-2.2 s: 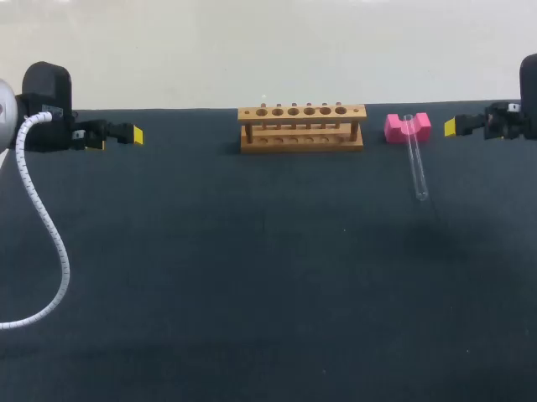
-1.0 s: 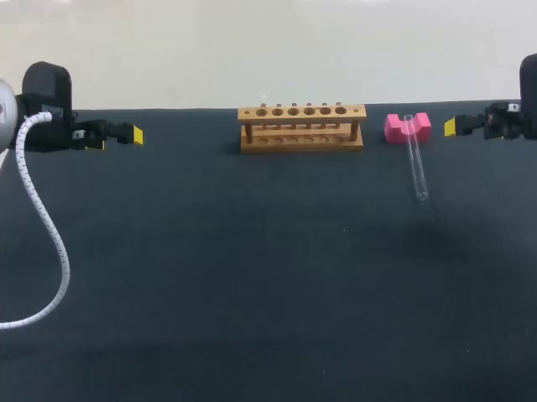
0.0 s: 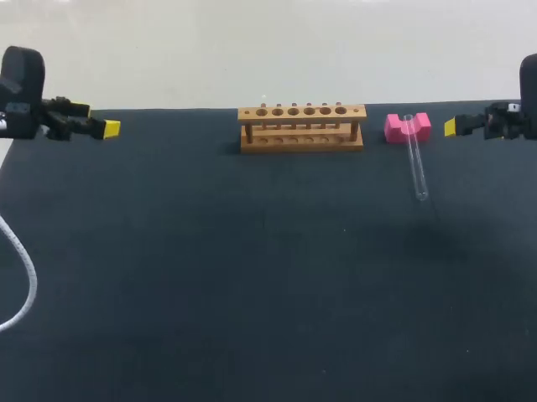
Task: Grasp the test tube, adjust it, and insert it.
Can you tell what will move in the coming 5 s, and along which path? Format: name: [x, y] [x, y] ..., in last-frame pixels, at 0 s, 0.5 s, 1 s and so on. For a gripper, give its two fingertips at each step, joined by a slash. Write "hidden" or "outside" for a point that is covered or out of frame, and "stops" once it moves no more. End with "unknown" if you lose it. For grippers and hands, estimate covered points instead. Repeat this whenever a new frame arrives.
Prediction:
left gripper: [119, 128]/[90, 111] [135, 132]/[112, 106] [157, 131]/[138, 102] [180, 125]/[164, 97] [201, 125]/[186, 96] stops
right gripper: [445, 129]/[487, 134] [445, 129]/[487, 134] [445, 129]/[487, 134] [445, 129]/[487, 134] [445, 129]/[487, 134] [445, 129]/[487, 134] [444, 129]/[487, 133] [436, 125]/[481, 128] [420, 121]/[467, 120] [411, 116]/[461, 115] [409, 119]/[459, 120]

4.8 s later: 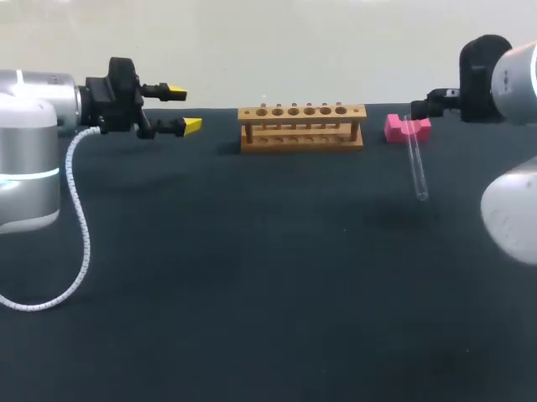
right gripper: [412, 113]/[462, 113] [405, 129]/[453, 130] [395, 136]/[441, 137] [391, 144]/[435, 145] [385, 150]/[428, 150] [384, 152]/[426, 152] [386, 154]/[429, 154] [391, 156]/[430, 156] [404, 159]/[426, 159] [407, 159]/[424, 159] [411, 160]/[422, 160]

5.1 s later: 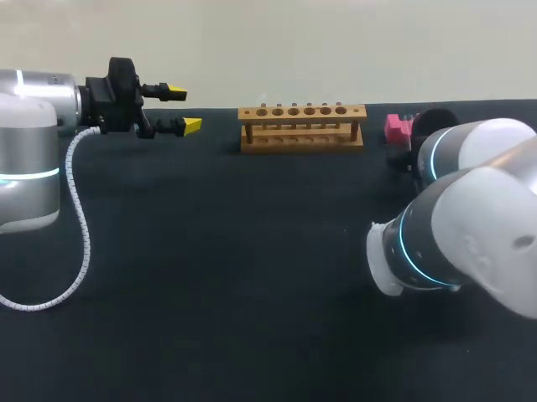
clear glass test tube: [416, 157] [416, 153] [416, 146] [414, 134] [394, 127] [367, 126] [343, 129] [328, 128] [322, 127] [323, 130] [323, 134]
right gripper: [411, 160]/[422, 160] [411, 157]/[422, 157] [411, 151]/[422, 151] [408, 139]/[419, 139] [388, 131]/[400, 131] [361, 130]/[372, 130] [337, 132]/[349, 132] [323, 132]/[334, 132] [316, 132]/[328, 132] [317, 134]/[329, 134] [317, 137]/[329, 137]

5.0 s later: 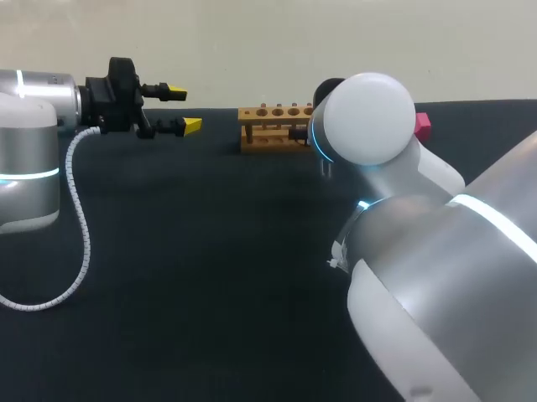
clear glass test tube: [323, 134] [322, 139] [322, 140] [321, 141] [321, 137] [325, 126] [330, 122] [335, 121] [338, 114] [340, 104] [341, 94]
right gripper: [317, 137]/[329, 137] [316, 142]/[328, 142] [316, 142]/[328, 142] [316, 142]/[327, 142] [315, 138]/[327, 138] [318, 128]/[331, 128] [323, 125]/[337, 126] [328, 124]/[342, 124] [331, 118]/[345, 119] [332, 110]/[346, 111] [334, 102]/[348, 103]

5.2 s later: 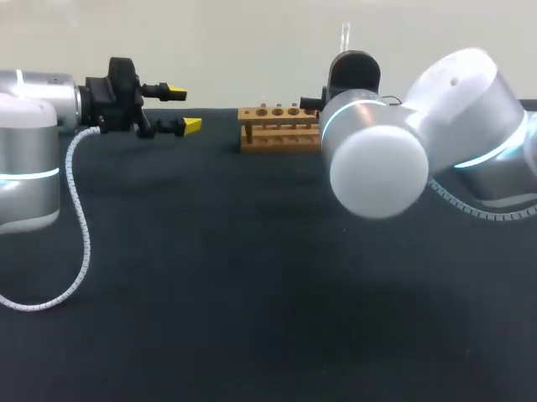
clear glass test tube: [341, 90] [343, 88] [337, 102] [321, 121] [319, 126] [317, 132] [316, 135] [316, 135] [319, 132] [330, 117] [341, 117]
right gripper: [334, 99]/[348, 100] [335, 98]/[349, 99] [330, 110]/[343, 111] [315, 126]/[327, 126] [313, 130]/[326, 130] [311, 135]/[324, 134] [310, 137]/[323, 137] [310, 137]/[323, 137] [313, 134]/[325, 133] [324, 120]/[337, 120] [334, 120]/[348, 120]

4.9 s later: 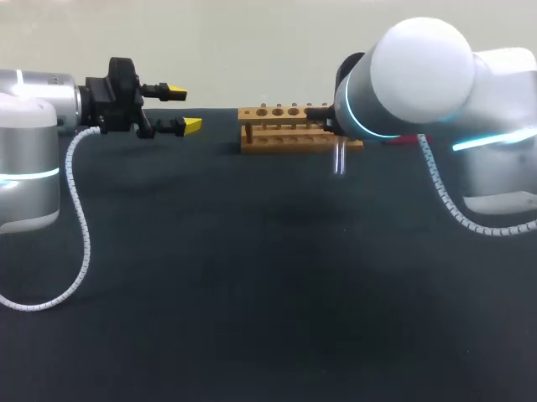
clear glass test tube: [341, 117] [343, 115] [343, 116] [343, 116] [336, 129] [328, 135] [327, 137] [328, 138] [326, 142] [326, 132] [334, 127]
right gripper: [334, 121]/[347, 121] [336, 118]/[350, 119] [336, 119]/[350, 120] [336, 119]/[350, 120] [329, 131]/[342, 131] [322, 137]/[335, 137] [321, 139]/[334, 138] [322, 140]/[335, 139] [320, 143]/[332, 142] [321, 134]/[333, 134] [327, 129]/[340, 130]

